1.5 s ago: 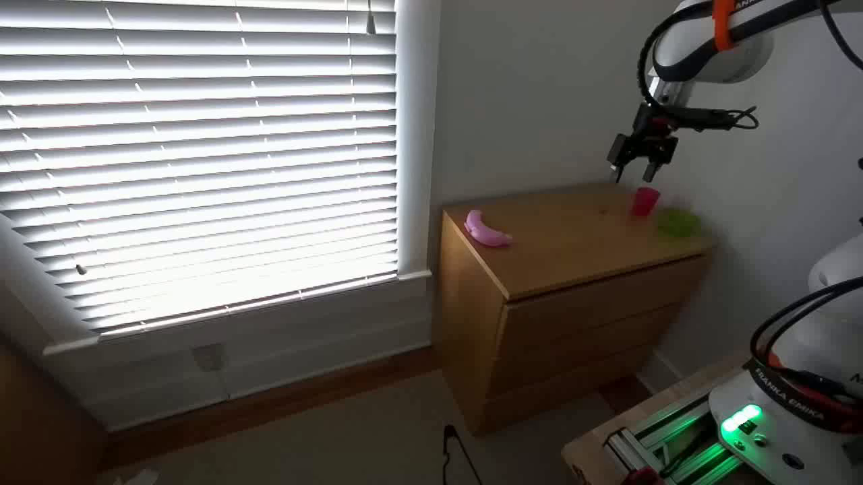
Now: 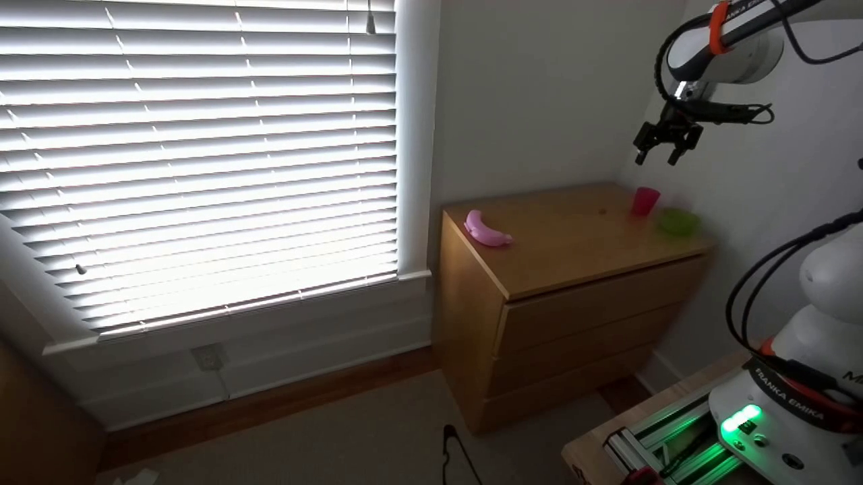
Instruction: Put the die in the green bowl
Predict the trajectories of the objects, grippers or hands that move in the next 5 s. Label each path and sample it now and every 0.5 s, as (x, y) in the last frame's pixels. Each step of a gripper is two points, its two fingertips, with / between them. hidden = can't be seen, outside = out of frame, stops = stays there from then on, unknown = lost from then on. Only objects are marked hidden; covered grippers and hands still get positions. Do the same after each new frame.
small die: (603, 210) (603, 210) (603, 210) (603, 210) (603, 210) (603, 210) (603, 210) (602, 210) (604, 210) (619, 209) (652, 196)
gripper: (669, 165)/(639, 164) (661, 178)/(632, 176) (648, 181)/(621, 180) (646, 180)/(619, 179) (630, 192)/(607, 192) (619, 203)/(600, 205) (612, 205)/(594, 208) (607, 209)/(591, 212) (604, 210)/(598, 212) (617, 212)/(613, 212) (643, 196)/(638, 197)

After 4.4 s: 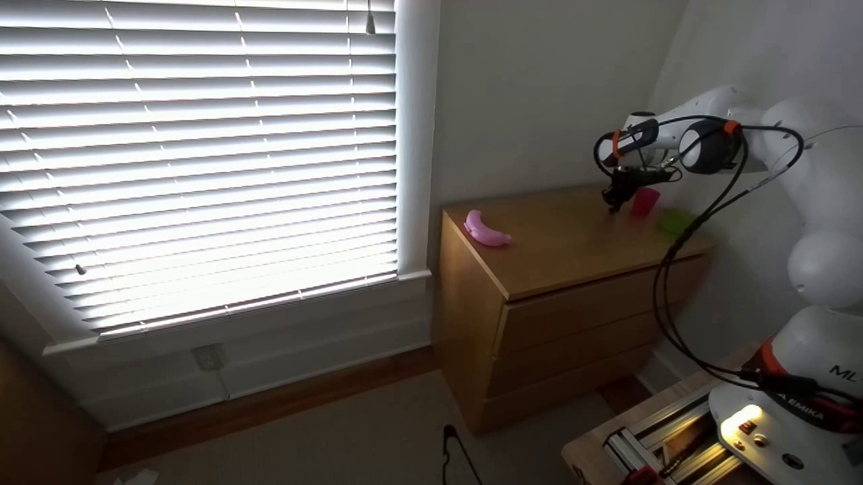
small die: (612, 212) (646, 199) (679, 186) (701, 180) (700, 185) (700, 189) hidden hidden hidden hidden hidden
gripper: (615, 212)/(611, 213) (637, 200)/(632, 201) (674, 184)/(669, 185) (710, 177)/(703, 177) (713, 174)/(706, 174) (719, 173)/(700, 172) (725, 170)/(691, 170) (696, 170)/(663, 168) (678, 163)/(648, 161) stops

